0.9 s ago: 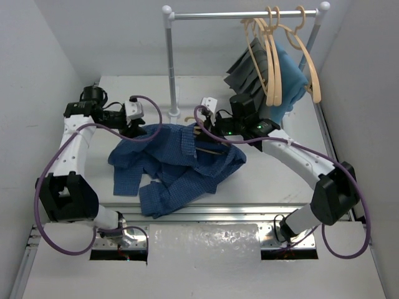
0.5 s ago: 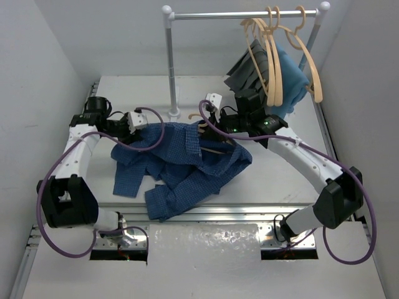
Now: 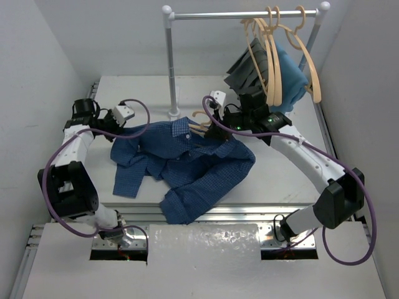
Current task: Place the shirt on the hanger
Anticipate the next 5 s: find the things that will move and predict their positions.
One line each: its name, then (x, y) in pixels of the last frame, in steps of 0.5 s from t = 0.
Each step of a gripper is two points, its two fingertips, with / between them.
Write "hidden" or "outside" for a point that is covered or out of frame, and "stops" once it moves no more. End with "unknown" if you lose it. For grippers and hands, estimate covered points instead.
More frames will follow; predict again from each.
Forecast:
blue checked shirt: (186, 164) (190, 159) (190, 149) (194, 150) (195, 151) (204, 148) (211, 141) (218, 131) (216, 131) (219, 114) (224, 106)
light wooden hanger: (204, 130) (208, 120) (205, 105) (209, 104) (211, 105) (219, 101) (225, 90) (235, 78) (236, 75) (238, 43) (238, 29)
robot's left gripper: (123, 133)/(123, 133) (120, 123)/(127, 132) (166, 116)/(172, 127) (197, 123)/(205, 138) (202, 123)/(202, 123) (196, 130)/(196, 130) (198, 130)/(198, 131) (185, 116)/(200, 132) (177, 119)/(193, 134) stops
robot's right gripper: (205, 134)/(206, 133) (211, 126)/(212, 125) (206, 105)/(207, 104) (211, 111)/(212, 110) (212, 112)/(213, 111) (222, 107)/(224, 106) (228, 97)/(229, 97) (235, 81)/(236, 81) (238, 81)/(240, 81) (237, 50)/(239, 50) (235, 31)/(236, 31)

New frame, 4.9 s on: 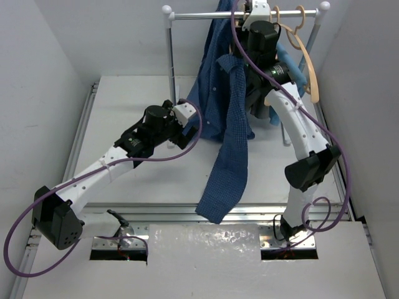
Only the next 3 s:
blue checked shirt: (224, 106) (224, 109) (224, 109) (224, 114) stops
robot's left gripper: (176, 118)/(191, 134) (174, 123)/(189, 139) (172, 124)/(188, 139) (173, 126)/(188, 142) (150, 129)/(167, 143) (135, 157)/(151, 169) (128, 169)/(145, 179)
robot's right gripper: (237, 36)/(238, 36) (236, 33)/(238, 33) (232, 38)/(236, 38) (234, 48)/(249, 45) (223, 127)/(234, 119) (234, 174)/(250, 169) (249, 175)/(269, 176)

